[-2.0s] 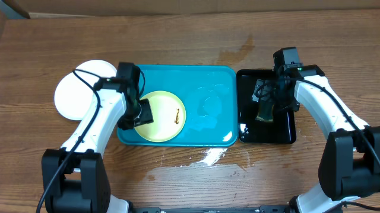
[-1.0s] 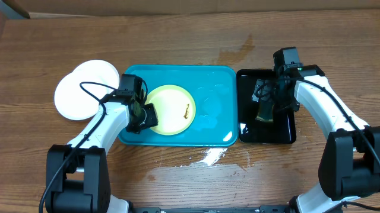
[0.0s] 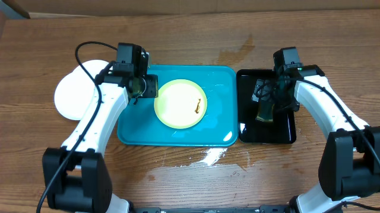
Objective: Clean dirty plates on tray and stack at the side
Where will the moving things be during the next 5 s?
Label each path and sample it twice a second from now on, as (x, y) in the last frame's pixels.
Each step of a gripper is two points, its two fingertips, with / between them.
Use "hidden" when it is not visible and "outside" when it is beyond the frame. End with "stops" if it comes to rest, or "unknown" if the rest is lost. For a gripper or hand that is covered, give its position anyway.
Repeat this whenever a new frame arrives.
yellow plate: (180, 104) (183, 105) (186, 106) (189, 107) stops
robot's left gripper: (141, 89)/(156, 88) (154, 101)/(163, 101) (160, 109)/(162, 109) (161, 111)/(168, 109) (165, 103)/(170, 103) (164, 104)/(168, 104) stops
robot's right gripper: (257, 98)/(284, 104) (257, 98)/(284, 104) (256, 104)/(283, 110) (257, 108)/(282, 114) (257, 102)/(274, 106) (258, 102)/(272, 105) (261, 94)/(269, 95) (259, 94)/(272, 96) (264, 100)/(265, 100) (260, 93)/(274, 96) (267, 113)/(274, 115)

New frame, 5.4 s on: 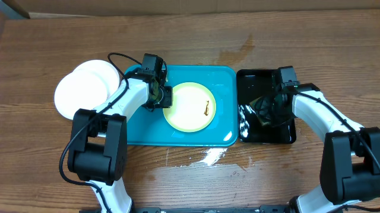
yellow plate: (189, 107) (189, 107) (190, 107) (190, 106) (190, 106) (190, 106) (190, 106) (190, 104) (187, 99) (183, 99) (182, 102)
green and yellow sponge: (262, 111) (261, 112) (260, 113) (260, 116) (258, 118) (258, 117) (258, 117) (259, 114) (261, 110) (263, 111) (265, 113)
robot's left gripper: (162, 103)/(169, 103) (160, 102)/(169, 102) (160, 106)/(167, 106) (166, 106)/(166, 106) (166, 106)/(166, 106) (166, 106)/(166, 106) (166, 106)/(167, 106) (167, 104)/(167, 104) (160, 102)/(160, 102) (158, 105)/(158, 105) (158, 107)/(158, 107)
robot's right gripper: (265, 117)/(269, 118) (257, 117)/(266, 121) (261, 114)/(274, 118) (254, 118)/(270, 119) (252, 117)/(268, 120) (252, 113)/(267, 115) (257, 114)/(262, 115) (261, 109)/(261, 109) (263, 105)/(264, 105) (265, 107)/(265, 107) (266, 110)/(266, 110)

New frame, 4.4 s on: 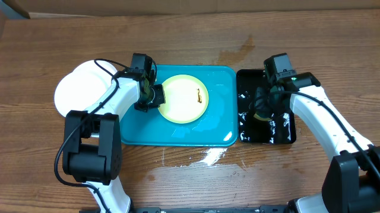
green and yellow sponge: (262, 111) (264, 112) (258, 112) (217, 103) (192, 99) (191, 101) (191, 103) stops
robot's right gripper: (264, 106)/(265, 106) (266, 109)/(266, 109) (267, 107)/(267, 107) (221, 89)/(222, 89) (191, 103)/(191, 103) (193, 100)/(197, 99) (190, 105)/(205, 99) (190, 109)/(202, 104) (196, 110)/(197, 110) (192, 114)/(203, 109) (191, 111)/(203, 106)

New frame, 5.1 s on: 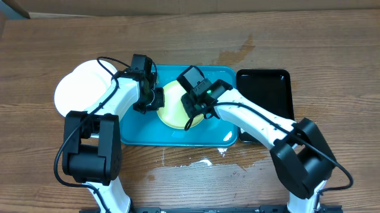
green and yellow sponge: (191, 104) (191, 104) (191, 104) (192, 105) (192, 104) (191, 102) (191, 101) (189, 98) (185, 91) (178, 85) (182, 66)
robot's right gripper: (190, 107)/(201, 102) (191, 112)/(203, 106) (195, 112)/(201, 109) (200, 113)/(201, 112) (200, 109)/(200, 109) (200, 105)/(200, 105) (201, 102)/(201, 102) (200, 99)/(200, 99) (198, 93)/(198, 93) (188, 88)/(188, 88) (183, 78)/(183, 78)

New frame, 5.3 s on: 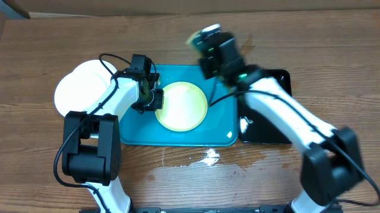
yellow plate: (181, 106) (181, 106) (181, 106) (181, 106) (182, 110) (183, 114) (183, 114) (182, 115) (179, 116) stops
green and yellow sponge: (196, 41) (267, 66) (255, 94) (256, 95) (257, 96) (261, 98) (262, 100) (262, 102) (264, 105) stops
robot's left gripper: (157, 108)/(157, 108) (157, 107)/(157, 108) (157, 108)/(157, 108) (157, 108)/(157, 108) (157, 108)/(157, 108) (158, 109)/(165, 111) (151, 118)/(167, 120) (158, 117)/(158, 117) (152, 109)/(157, 110) stops
robot's right gripper: (209, 55)/(209, 55) (271, 79)/(271, 79) (256, 95)/(271, 97) (252, 84)/(270, 87) (257, 91)/(261, 91) (261, 95)/(275, 96) (261, 88)/(277, 90) (258, 93)/(275, 95) (259, 105)/(273, 106) (264, 104)/(265, 104) (256, 91)/(275, 93)

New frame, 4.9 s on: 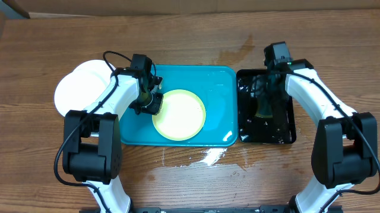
green and yellow sponge: (264, 107) (264, 107) (264, 108) (264, 109) (265, 109) (263, 112) (266, 100) (265, 98) (227, 98) (200, 100) (191, 105)
robot's right gripper: (256, 92)/(275, 94) (255, 93)/(271, 95) (256, 92)/(273, 94) (261, 112)/(271, 114) (258, 97)/(275, 101) (258, 110)/(271, 112) (268, 97)/(268, 97) (267, 97)/(267, 97) (227, 101)/(228, 101) (192, 106)/(192, 106) (189, 108)/(198, 105)

